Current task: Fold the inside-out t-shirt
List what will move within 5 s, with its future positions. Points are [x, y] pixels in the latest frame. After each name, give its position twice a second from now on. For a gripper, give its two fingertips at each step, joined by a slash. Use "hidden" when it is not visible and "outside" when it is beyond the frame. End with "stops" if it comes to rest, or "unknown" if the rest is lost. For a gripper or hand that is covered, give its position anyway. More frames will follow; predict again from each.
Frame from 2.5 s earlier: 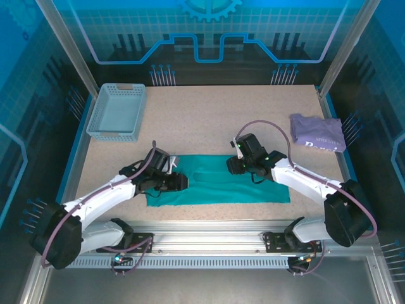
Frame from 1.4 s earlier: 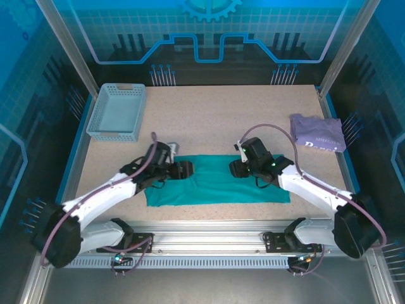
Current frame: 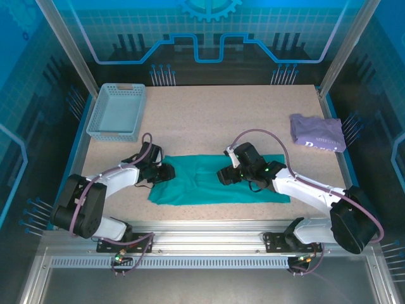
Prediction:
teal t-shirt: [218, 180] [208, 176] [198, 173] [192, 173] [185, 172] [185, 172] [185, 172] [185, 172] [187, 171] stops
robot's left gripper: [166, 177]/[173, 175] [173, 173]/[173, 173] [146, 155]/[147, 155] [132, 147]/[133, 147] [190, 158]/[200, 163] [181, 169]/[196, 170] [187, 189]/[200, 188] [198, 188]/[198, 188] [208, 176]/[208, 176] [213, 175]/[224, 176] [168, 163]/[181, 158]
robot's right gripper: [221, 174]/[235, 166] [222, 174]/[237, 166] [229, 169]/[244, 163] [238, 166]/[255, 161] [242, 168]/[259, 163] [231, 169]/[245, 166] [209, 156]/[219, 156] [209, 151]/[210, 151] [207, 139]/[208, 139] [219, 142]/[228, 141] [216, 177]/[227, 174]

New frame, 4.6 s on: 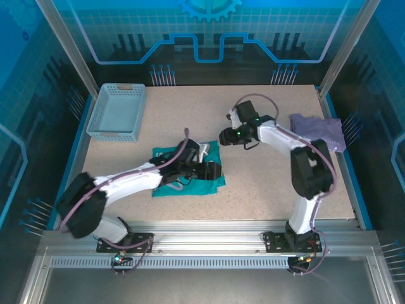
teal t-shirt: [188, 170] [188, 170] [188, 170] [189, 169] [190, 168] [192, 170] [195, 174] [196, 177] [196, 177] [196, 177] [196, 166]
robot's left gripper: [209, 171]/[221, 172] [167, 163]/[180, 159] [164, 166]/[178, 162] [161, 170]/[175, 165] [160, 168]/[174, 164] [163, 166]/[176, 161] [194, 195]/[207, 195] [176, 146]/[191, 142] [181, 148]/[195, 144] [188, 151]/[195, 149] [189, 147]/[190, 147]
robot's right gripper: [222, 141]/[232, 140] [215, 181]/[225, 178] [214, 177]/[215, 177] [222, 172]/[223, 172] [225, 173]/[233, 171] [210, 182]/[218, 181] [216, 148]/[223, 148] [220, 153]/[235, 153] [214, 160]/[229, 160] [217, 158]/[225, 159] [216, 154]/[217, 154]

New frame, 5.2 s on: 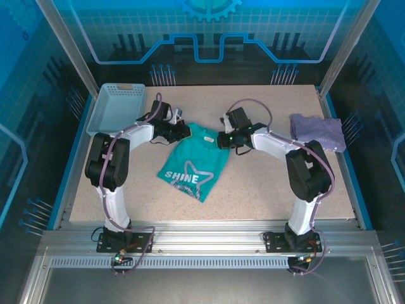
teal t-shirt: [196, 162] [215, 103] [215, 142] [216, 151] [218, 147] [217, 146] [217, 145] [217, 145] [217, 145] [248, 134] [300, 116]
robot's left gripper: [190, 135]/[191, 135] [197, 91]/[197, 91] [195, 147]/[195, 147] [199, 142]/[199, 142] [198, 141]/[202, 140] [189, 142]/[199, 138] [189, 147]/[199, 143] [195, 150]/[199, 148] [197, 151]/[200, 149] [185, 144]/[195, 139] [181, 149]/[191, 145]
robot's right gripper: [219, 143]/[220, 143] [229, 94]/[230, 94] [224, 150]/[225, 149] [230, 146]/[231, 145] [230, 142]/[232, 141] [232, 136]/[245, 134] [232, 142]/[247, 145] [229, 144]/[240, 147] [228, 145]/[231, 146] [250, 131]/[252, 131] [304, 103]/[305, 103]

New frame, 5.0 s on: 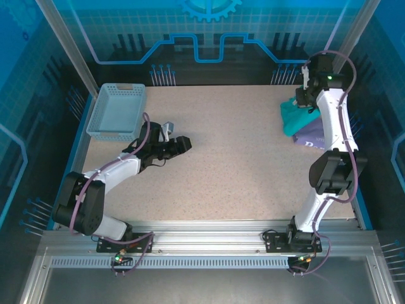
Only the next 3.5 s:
teal t-shirt: [303, 115] [313, 125] [319, 132] [324, 135] stops
robot's left gripper: [181, 149]/[191, 145] [183, 152]/[193, 147] [187, 154]/[197, 150] [172, 147]/[185, 144] [133, 151]/[155, 147] [132, 147]/[154, 146] [130, 141]/[151, 140] [130, 141]/[152, 140]
robot's right gripper: [305, 102]/[307, 102] [324, 113]/[326, 113] [324, 117]/[341, 113] [300, 102]/[323, 100] [265, 146]/[289, 143] [263, 145]/[286, 142] stops

